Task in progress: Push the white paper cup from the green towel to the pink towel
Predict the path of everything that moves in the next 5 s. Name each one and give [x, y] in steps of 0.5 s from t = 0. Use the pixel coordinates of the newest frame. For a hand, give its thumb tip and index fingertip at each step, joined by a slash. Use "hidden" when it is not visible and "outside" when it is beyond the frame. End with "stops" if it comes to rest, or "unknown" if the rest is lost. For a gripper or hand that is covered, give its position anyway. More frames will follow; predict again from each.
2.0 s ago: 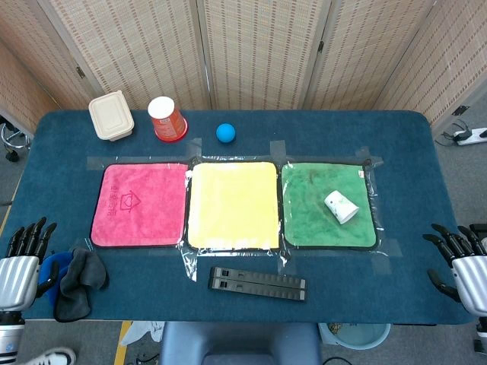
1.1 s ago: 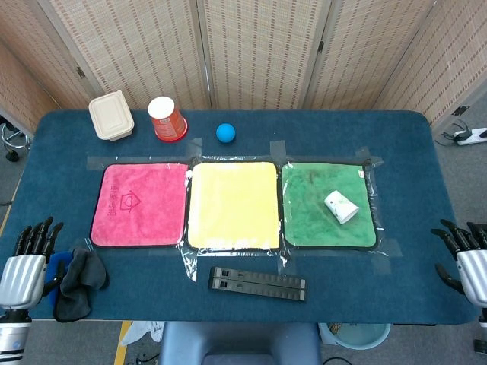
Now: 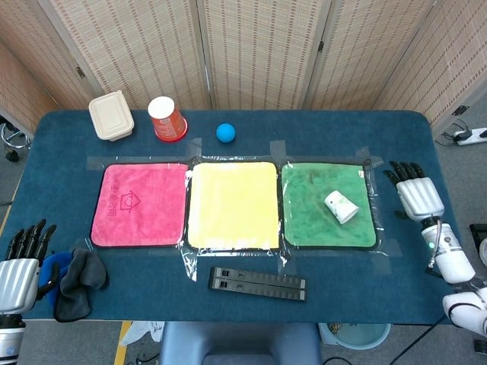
white paper cup: [342, 207] [342, 207] [338, 208] [312, 218] [278, 216] [267, 215] [266, 215] [261, 214] [242, 202] stops
left robot hand: [56, 264]/[56, 225] [56, 264]/[55, 225] [55, 265]/[54, 227] [53, 265]/[53, 228] [54, 267]/[54, 228] [53, 268]/[53, 230] [52, 269]/[51, 231] [52, 269]/[51, 231] [47, 270]/[47, 232] stops
right robot hand: [395, 212]/[384, 171] [376, 207]/[362, 165] [355, 205]/[341, 163] [322, 205]/[305, 163] [318, 219]/[297, 179] [317, 233]/[291, 195] [313, 240]/[289, 205] [301, 245]/[274, 210] [272, 239]/[245, 202] [292, 226]/[267, 191] [288, 224]/[263, 190]

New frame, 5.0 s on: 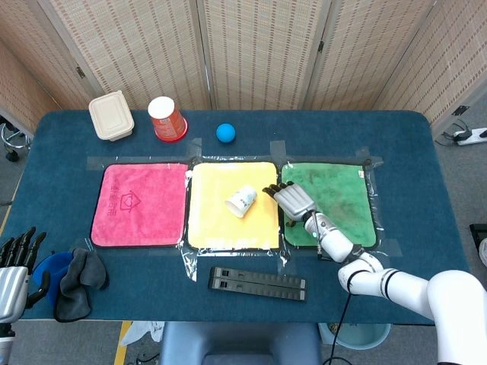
white paper cup: [241, 202] [228, 205] [221, 207] [224, 205] [224, 205] [224, 205] hidden hidden hidden hidden [198, 207]
left robot hand: [46, 271]/[45, 233] [44, 273]/[42, 234] [49, 268]/[49, 230] [87, 244]/[96, 210] [155, 229]/[180, 208] [201, 230]/[228, 213] [222, 223]/[247, 206] [233, 219]/[255, 203] [234, 218]/[250, 204] [230, 215]/[240, 205] [205, 209]/[212, 195]
right robot hand: [288, 224]/[263, 190] [268, 227]/[243, 193] [256, 227]/[231, 192] [301, 208]/[277, 167] [381, 233]/[360, 186] [389, 250]/[370, 200] [388, 251]/[370, 201] [392, 252]/[374, 203] [393, 253]/[377, 204] [393, 254]/[378, 205] [390, 255]/[374, 205]

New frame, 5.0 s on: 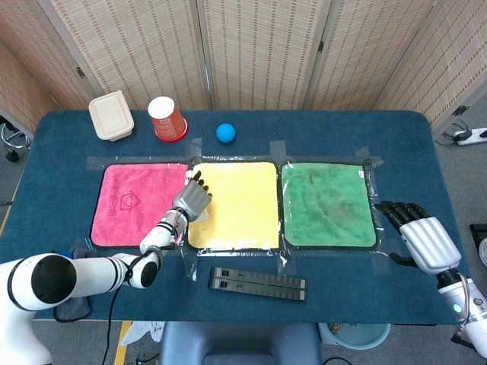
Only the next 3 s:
white paper cup: [198, 207] [174, 209] [170, 205] [159, 206] hidden [154, 207] [154, 207]
left robot hand: [205, 209]/[212, 195] [178, 198]/[184, 182] [183, 215]/[196, 205] [172, 217]/[181, 210] [166, 216]/[174, 207] [148, 206]/[158, 180] [91, 205]/[96, 173]
right robot hand: [390, 255]/[374, 205] [386, 256]/[370, 208] [384, 257]/[368, 208] [380, 258]/[364, 209] [381, 258]/[365, 209] [397, 256]/[383, 204] [406, 258]/[395, 202]

